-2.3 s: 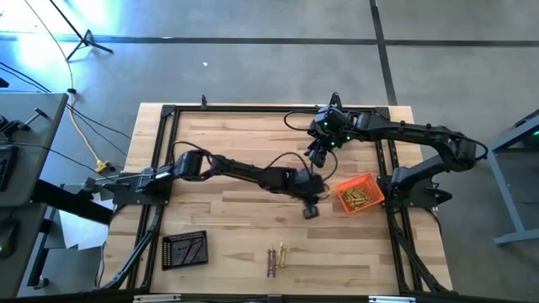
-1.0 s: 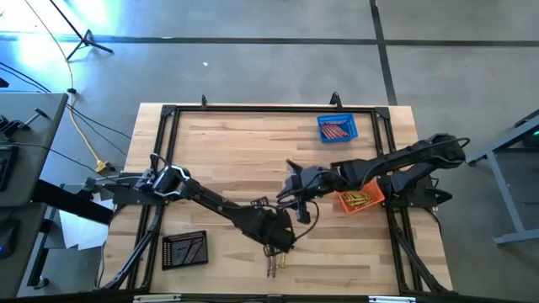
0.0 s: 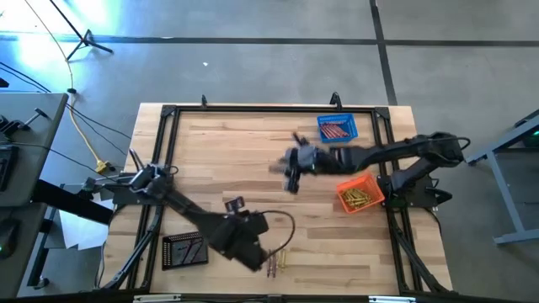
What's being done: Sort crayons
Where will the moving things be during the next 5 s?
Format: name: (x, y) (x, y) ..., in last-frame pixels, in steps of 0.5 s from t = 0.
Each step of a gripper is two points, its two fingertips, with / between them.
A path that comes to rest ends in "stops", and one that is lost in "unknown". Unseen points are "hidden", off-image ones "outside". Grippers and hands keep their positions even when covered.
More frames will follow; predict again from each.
robot's left gripper: (253, 218)/(255, 225) (251, 222)/(254, 229) (267, 237)/(270, 244) (263, 248)/(267, 252) (262, 256)/(268, 262) (265, 255)/(271, 260) (262, 252)/(268, 257) (259, 252)/(265, 257) (260, 253)/(261, 254) (259, 246)/(260, 247) (237, 250)/(237, 250)
robot's right gripper: (275, 169)/(277, 162) (314, 134)/(318, 130) stops

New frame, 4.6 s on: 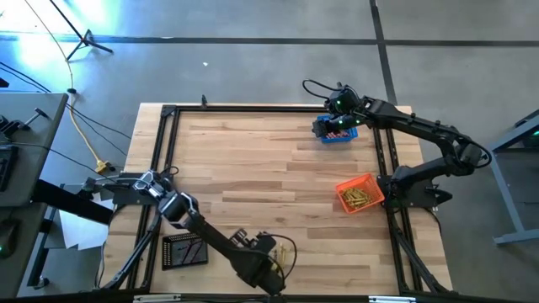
robot's left gripper: (257, 245)/(258, 246) (228, 249)/(228, 249) (191, 242)/(191, 243) (180, 241)/(183, 242) (201, 242)/(206, 245) (251, 254)/(255, 258) (272, 260)/(276, 265) (270, 256)/(276, 261) (269, 254)/(275, 260) (264, 250)/(270, 255) (260, 251)/(265, 255)

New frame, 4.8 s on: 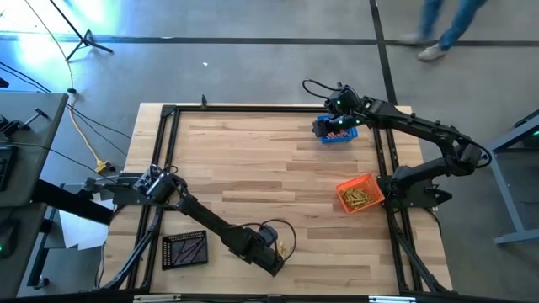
robot's left gripper: (263, 248)/(268, 254) (253, 253)/(257, 256) (253, 251)/(256, 254) (253, 259)/(257, 263) (254, 258)/(259, 263) (254, 259)/(259, 264) (254, 259)/(259, 263) (255, 257)/(256, 258) (265, 260)/(265, 260) (276, 238)/(276, 238) (271, 208)/(271, 208)

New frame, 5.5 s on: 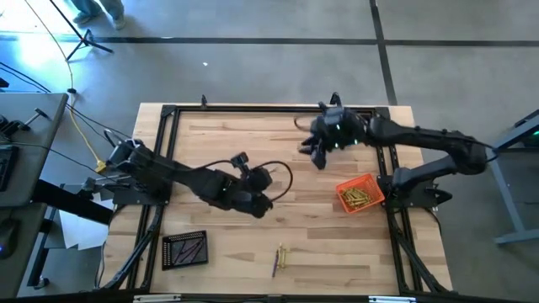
dark yellow crayon: hidden hidden (263, 163) (275, 161) stops
robot's left gripper: (267, 172)/(267, 173) (257, 165)/(257, 165) (264, 164)/(264, 164) (278, 163)/(278, 163) (278, 160)/(278, 160) (277, 161)/(277, 161) (278, 162)/(278, 162) (279, 161)/(279, 162) (279, 161)/(279, 161) (278, 159)/(278, 159) (277, 154)/(278, 156)
robot's right gripper: (300, 149)/(302, 143) (292, 162)/(293, 154) (294, 161)/(294, 155) (293, 159)/(293, 154) (277, 165)/(277, 159) (277, 166)/(277, 160) (281, 162)/(282, 156) (281, 159)/(281, 153) (277, 157)/(278, 151) (276, 155)/(276, 153) (277, 151)/(277, 151)

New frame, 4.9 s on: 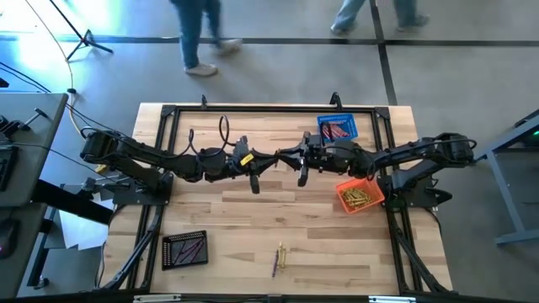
dark yellow crayon: (277, 158) hidden hidden hidden hidden hidden hidden (356, 198) stops
robot's left gripper: (278, 157)/(278, 158) (275, 153)/(277, 158) (272, 149)/(274, 154) (271, 152)/(274, 157) (273, 185)/(273, 190) (263, 223)/(262, 229) (256, 235)/(254, 241) (249, 238)/(248, 245) (248, 241)/(246, 248) (248, 240)/(247, 247) (248, 235)/(247, 243)
robot's right gripper: (276, 153)/(276, 152) (308, 150)/(309, 150) (358, 188)/(358, 187) (355, 189)/(358, 185) (314, 212)/(313, 208) (298, 233)/(300, 231) (297, 262)/(296, 257) (296, 273)/(293, 270) (290, 275)/(287, 272) (282, 255)/(282, 251) (287, 247)/(290, 244)

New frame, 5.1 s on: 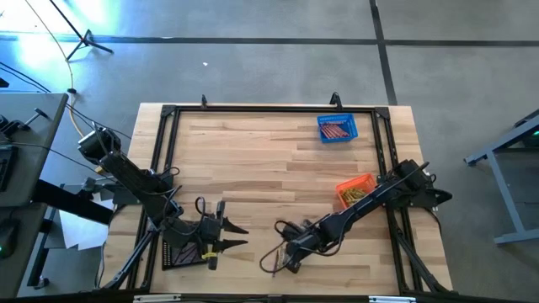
purple crayon: (275, 263) (275, 263) (275, 263) (275, 263) (275, 263) (275, 263) (275, 263) (273, 263) (263, 260) (250, 257) (237, 253)
robot's right gripper: (286, 251)/(288, 248) (293, 265)/(290, 262) (289, 257)/(286, 255) (287, 259)/(284, 257) (288, 258)/(284, 257) (285, 260)/(281, 258) (286, 263)/(282, 261) (288, 261)/(285, 258) (287, 260)/(287, 260) (310, 240)/(310, 240) (332, 190)/(332, 190)

